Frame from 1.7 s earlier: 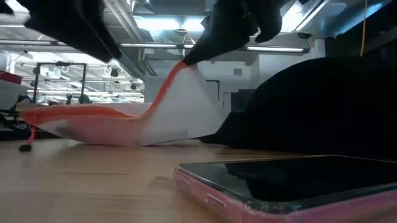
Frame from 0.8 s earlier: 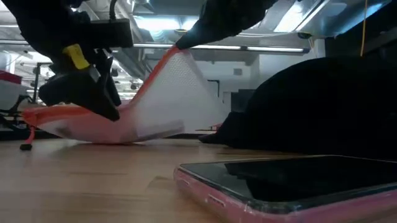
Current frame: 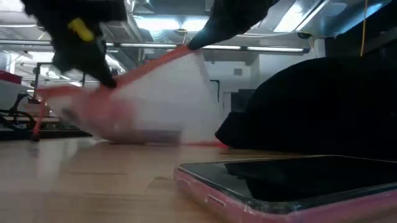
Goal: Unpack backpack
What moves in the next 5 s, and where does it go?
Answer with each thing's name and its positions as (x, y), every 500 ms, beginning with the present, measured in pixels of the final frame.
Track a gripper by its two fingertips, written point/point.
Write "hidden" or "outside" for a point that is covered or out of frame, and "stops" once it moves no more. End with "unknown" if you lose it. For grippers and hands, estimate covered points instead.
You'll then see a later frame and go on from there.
white mesh pouch with orange trim: (143, 105) (141, 87) (141, 75) (146, 87) (150, 94) (156, 93) (160, 91) (161, 90) (161, 89) (161, 89) (157, 89)
left gripper: (112, 89)/(116, 85) (116, 58)/(119, 55) (121, 36)/(124, 33) (137, 49)/(139, 46) (148, 57)/(150, 54) (152, 52)/(155, 49) (149, 46)/(152, 42) (136, 36)/(139, 33) (123, 27)/(126, 24) (113, 42)/(117, 38) (107, 51)/(111, 48)
right gripper: (190, 50)/(187, 46) (193, 34)/(190, 30) (195, 21)/(193, 17) (195, 20)/(193, 16) (196, 18)/(194, 14) (176, 35)/(174, 30) (166, 45)/(164, 40) (168, 45)/(167, 41) stops

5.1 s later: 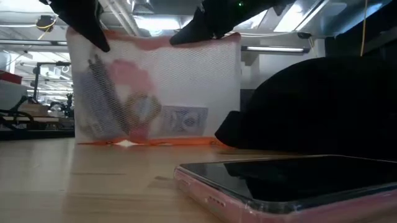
white mesh pouch with orange trim: (156, 89) (130, 69) (119, 64) (129, 72) (127, 77) (144, 91) (149, 96) stops
left gripper: (106, 53)/(110, 49) outside outside (107, 7)/(112, 4) (95, 14)/(99, 11) (79, 62)/(83, 59) (80, 73)/(84, 70) (85, 72)/(89, 68) (88, 67)/(93, 64) stops
right gripper: (171, 45)/(169, 41) (170, 35)/(168, 30) (170, 37)/(168, 32) (169, 36)/(168, 31) (169, 37)/(167, 32) (167, 53)/(165, 48) (183, 37)/(192, 35) (227, 39)/(239, 36) (299, 77)/(310, 76) (306, 101)/(318, 101) (300, 111)/(313, 111)

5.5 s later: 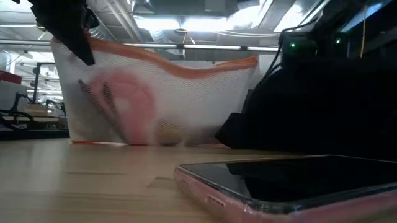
white mesh pouch with orange trim: (150, 97) (150, 97) (148, 96) (140, 96) (124, 96) (102, 95) (82, 93) (71, 84) (88, 52) (116, 16) (141, 9)
black backpack: (329, 108) (329, 108) (329, 108) (328, 109) (328, 109) (297, 109) (262, 108) (252, 108) (249, 107) (239, 105) (233, 104)
left gripper: (90, 66)/(95, 63) (90, 66)/(95, 63) (90, 65)/(95, 61) (82, 63)/(87, 60) (68, 64)/(72, 62) (47, 63)/(52, 60) (28, 61)/(33, 58) (46, 37)/(51, 34) outside outside outside
right gripper: (295, 121)/(307, 121) (298, 116)/(307, 116) (295, 97)/(305, 97) (291, 89)/(301, 89) (290, 103)/(298, 103) (277, 101)/(283, 101) (248, 91)/(254, 91) (230, 88)/(236, 88) (217, 82)/(223, 82) (204, 71)/(210, 72) (198, 66)/(205, 67)

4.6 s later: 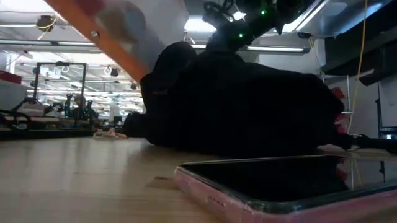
white mesh pouch with orange trim: (122, 9) (146, 9) (223, 6) (217, 15) (199, 23) (188, 22) (186, 27) (184, 30) (187, 31) (192, 30) (204, 32)
black backpack: (237, 104) (232, 104) (223, 107) (216, 110) (211, 112) stops
right gripper: (201, 68)/(207, 69) (198, 65)/(204, 66) (204, 64)/(210, 67) (195, 45)/(200, 47) outside outside outside outside outside outside outside

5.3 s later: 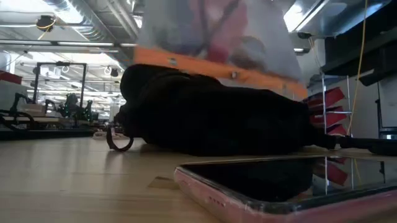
white mesh pouch with orange trim: (216, 35) (234, 48) (233, 53) (232, 59) (214, 61) (203, 67) (200, 61) (194, 54) (188, 46) (186, 42) (191, 42)
black backpack: (210, 114) (210, 114) (191, 114) (172, 114) (158, 114) (158, 114) (152, 121) (151, 119) (151, 117) stops
left gripper: outside outside outside outside outside (143, 84)/(153, 68) (152, 124)/(166, 115) (141, 87)/(161, 76) (130, 50)/(155, 38) (130, 37)/(158, 26) (149, 62)/(172, 52)
right gripper: outside (247, 4)/(246, 1) (235, 9)/(234, 5) (223, 14)/(222, 9) (211, 11)/(210, 6) (207, 27)/(206, 24) (205, 19)/(203, 15) outside outside outside outside

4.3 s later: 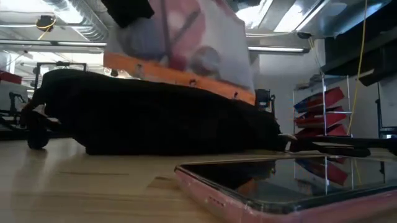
white mesh pouch with orange trim: (185, 42) (189, 42) (193, 42) (197, 42) (205, 32) (206, 33) (204, 42) (204, 52) (215, 68) (221, 78) (211, 65)
black backpack: (150, 115) (150, 115) (150, 116) (150, 116) (139, 115) (137, 110) (139, 104) (142, 99) (145, 99) (148, 98) (150, 95)
left gripper: (123, 27)/(152, 15) (141, 52)/(166, 42) (160, 76)/(181, 68) (179, 101)/(195, 94) (176, 96)/(190, 90) (175, 80)/(186, 75) (175, 56)/(184, 52) (176, 37)/(184, 34) (179, 38)/(186, 34) (182, 37)/(190, 33) (187, 30)/(195, 25)
right gripper: outside outside outside outside outside outside outside outside outside (223, 44)/(219, 40) (221, 30)/(218, 26)

